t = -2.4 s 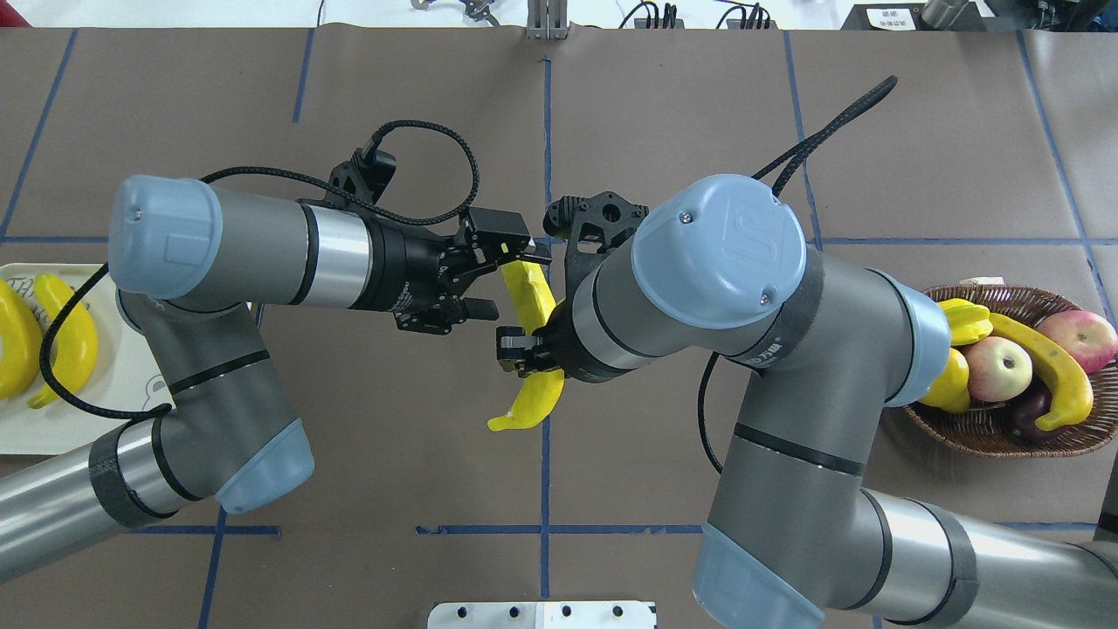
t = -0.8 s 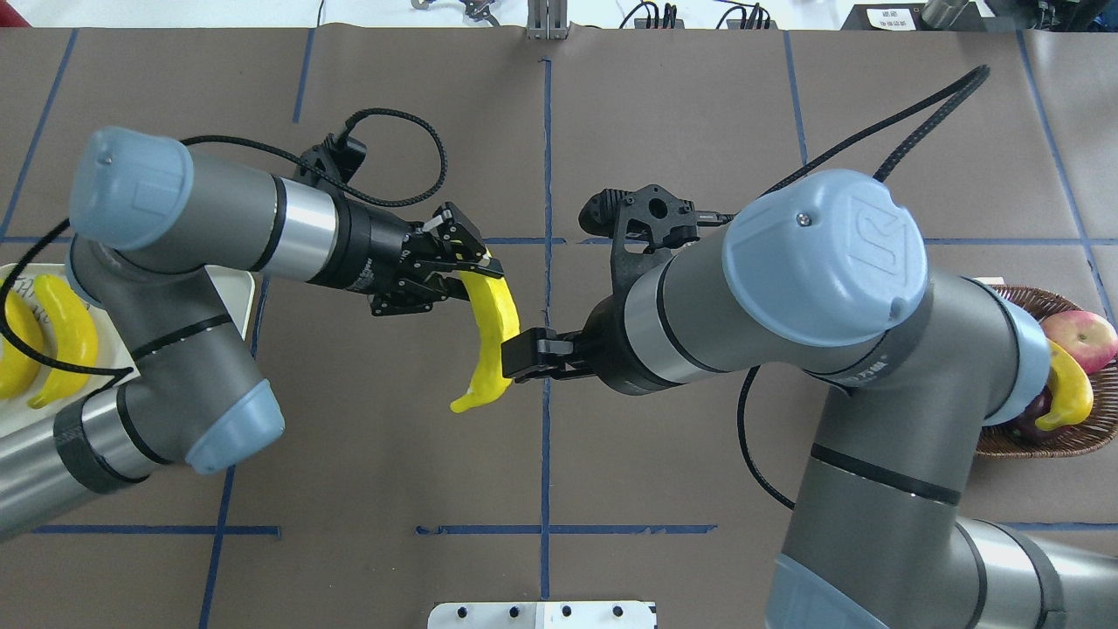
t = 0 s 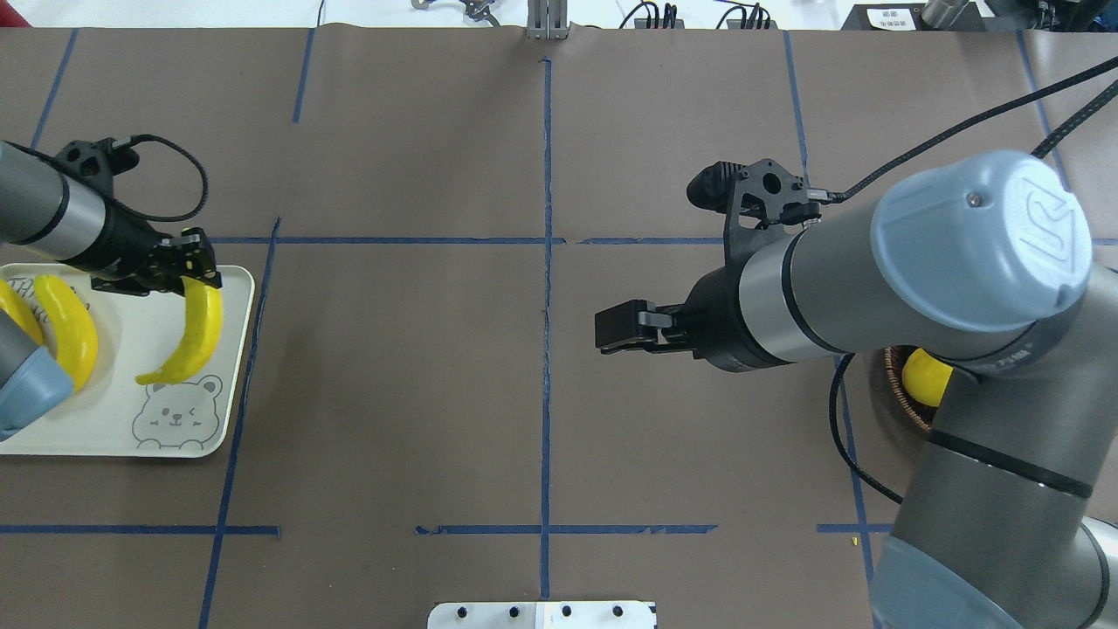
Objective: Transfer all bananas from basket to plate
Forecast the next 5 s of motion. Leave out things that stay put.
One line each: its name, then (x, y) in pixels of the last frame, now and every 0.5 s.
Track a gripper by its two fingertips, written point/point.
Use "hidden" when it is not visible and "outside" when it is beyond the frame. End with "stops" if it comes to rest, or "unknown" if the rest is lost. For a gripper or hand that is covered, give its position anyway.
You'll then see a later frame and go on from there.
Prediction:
bright yellow banana: (196, 332) (137, 354) (125, 352) stops
darker yellow banana: hidden hidden (1053, 365) (1053, 365) (1053, 365) (1053, 365) (1053, 365) (1053, 365) (1055, 365) (1064, 342) (1062, 259)
robot's left gripper: (197, 289)/(222, 280) (120, 316)/(146, 308) (92, 316)/(156, 297) (123, 293)/(190, 274) (157, 273)/(221, 250) (168, 266)/(231, 242) stops
robot's right gripper: (605, 343)/(689, 347) (624, 334)/(707, 340) (685, 319)/(766, 325) (844, 324)/(922, 325) (991, 318)/(1056, 333) (1050, 334)/(1113, 360) (1071, 365)/outside (1061, 380)/outside (1052, 388)/(1115, 413) (1064, 379)/(1095, 391) (1107, 302)/outside

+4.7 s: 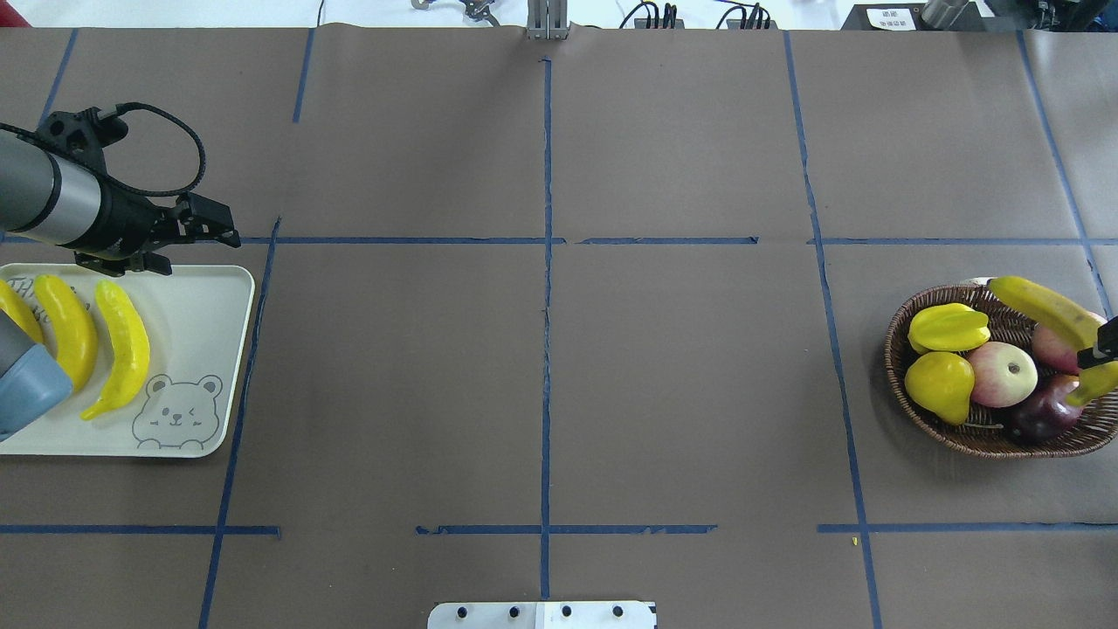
darker yellow banana: (1069, 327) (1058, 226) (898, 181) (733, 171) (624, 236) (584, 276) (564, 306) (554, 321) stops
robot's left gripper: (171, 265)/(235, 240) (181, 261)/(244, 236) (240, 246)/(301, 217) (341, 235)/(395, 187) (402, 246)/(451, 187) (455, 276)/(504, 216) (501, 309)/(550, 249) (508, 315)/(558, 257) (512, 309)/(558, 253) (534, 289)/(551, 270) (530, 286)/(546, 266)
robot's right gripper: (1080, 361)/(1111, 374) (1085, 267)/(1115, 280) (901, 214)/(930, 220) (740, 207)/(776, 210) (616, 279)/(654, 284) (557, 337)/(596, 342) (546, 352)/(585, 356) (544, 353)/(584, 357) (545, 353)/(584, 357) (543, 352)/(583, 356) (524, 350)/(608, 359)

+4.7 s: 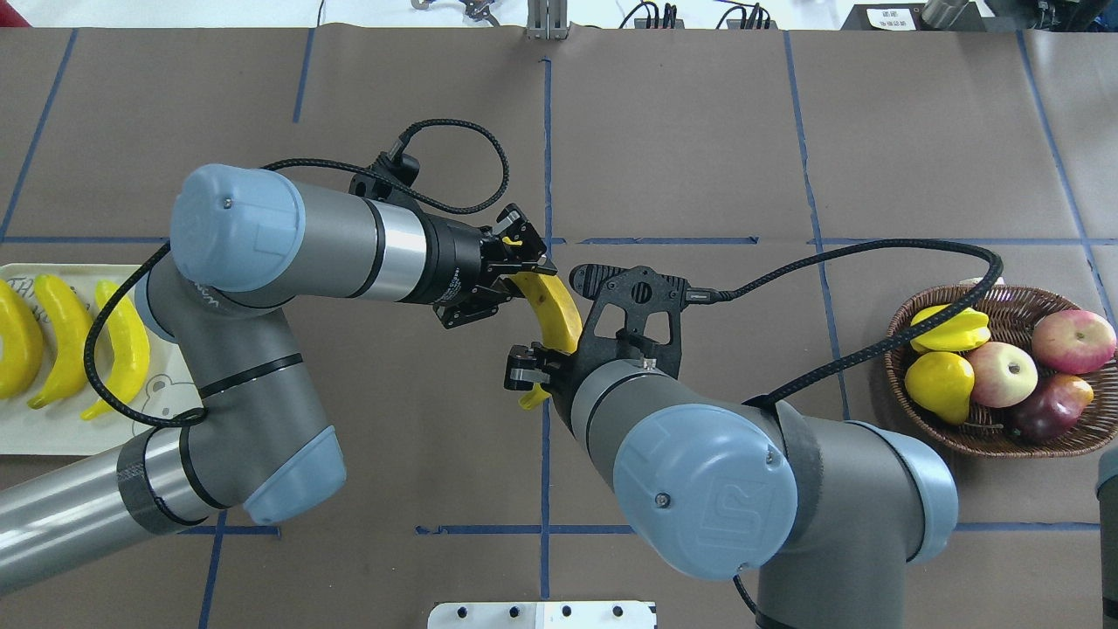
darker yellow banana: (554, 320) (546, 315) (474, 318) (319, 318) (192, 314) (187, 343) stops
robot's left gripper: (533, 288)/(549, 268) (525, 284)/(542, 264) (452, 282)/(471, 267) (314, 284)/(334, 274) (188, 282)/(211, 274) (153, 296)/(187, 284) (129, 306)/(192, 284) (68, 275)/(134, 256) outside outside outside
robot's right gripper: (537, 351)/(588, 356) (528, 349)/(615, 358) (591, 348)/(680, 359) (658, 323)/(746, 328) (799, 246)/(885, 235) (937, 197)/(1019, 179) (1031, 185)/(1109, 167) outside outside outside outside

